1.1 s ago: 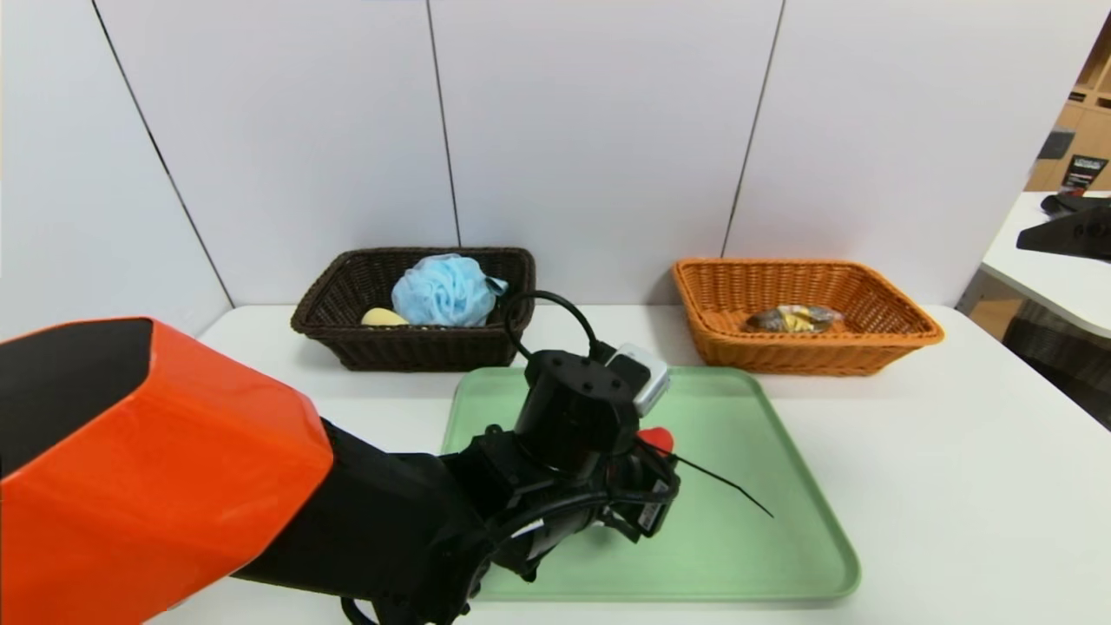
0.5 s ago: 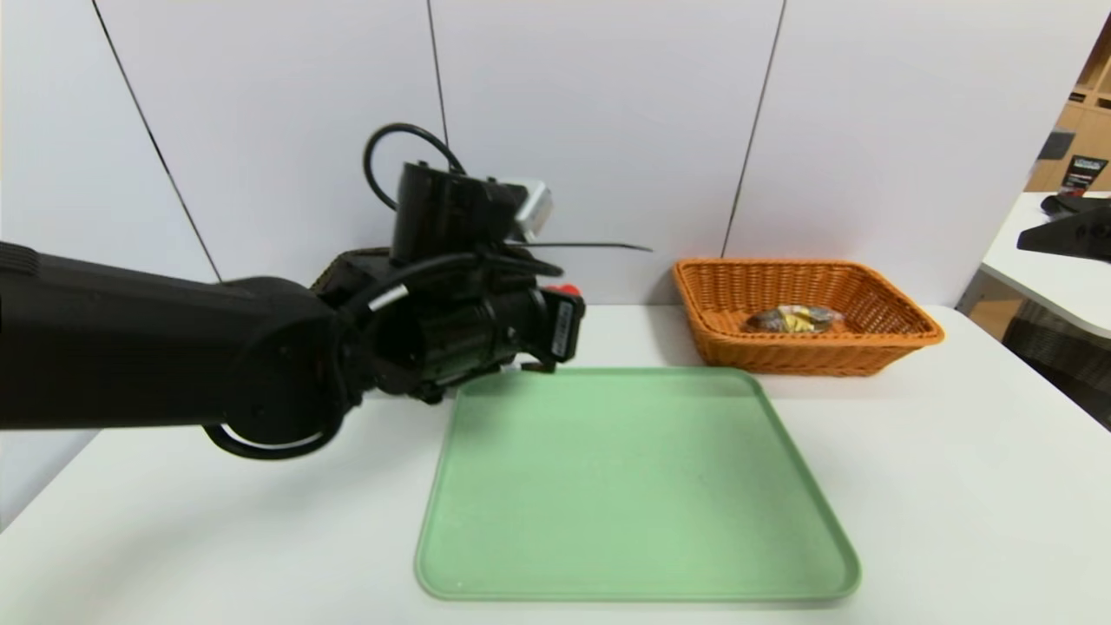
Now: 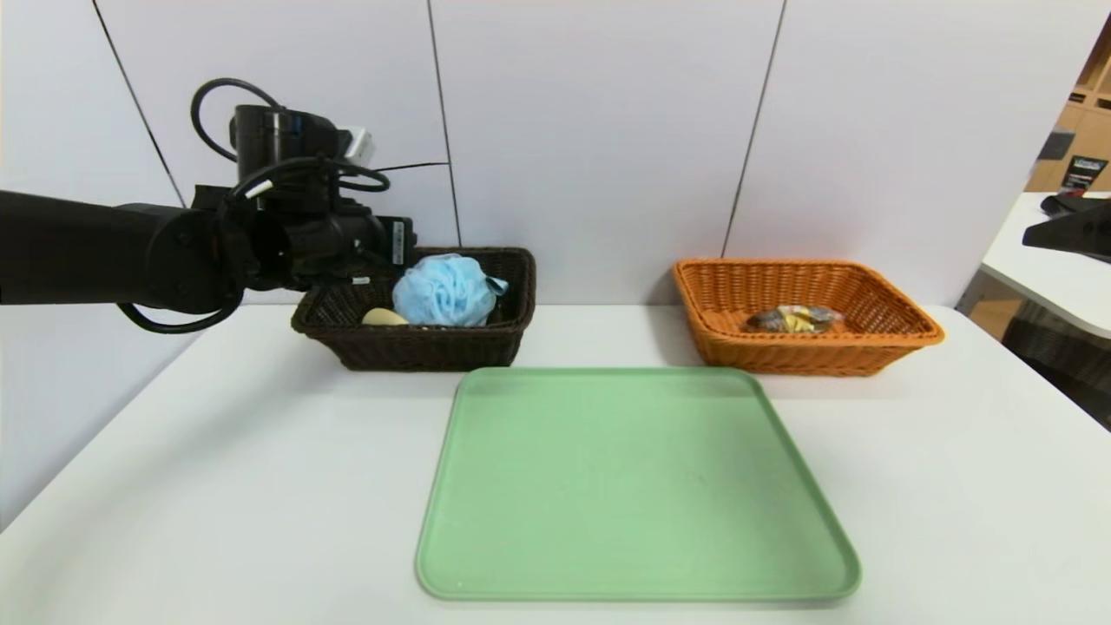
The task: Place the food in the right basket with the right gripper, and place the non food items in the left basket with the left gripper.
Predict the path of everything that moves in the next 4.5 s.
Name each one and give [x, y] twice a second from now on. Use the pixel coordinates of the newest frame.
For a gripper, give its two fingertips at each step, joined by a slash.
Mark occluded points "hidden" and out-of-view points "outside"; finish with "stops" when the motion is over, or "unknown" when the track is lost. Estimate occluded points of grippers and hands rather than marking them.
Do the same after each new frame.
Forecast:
robot's left gripper: [387, 237]/[415, 239] [365, 256]/[405, 257] [349, 249]/[408, 251] [265, 209]/[349, 224] [10, 369]/[131, 404] outside outside outside outside outside
robot's right gripper: [1030, 244]/outside [1029, 247]/outside [1022, 253]/outside [1074, 353]/outside outside outside outside outside outside outside

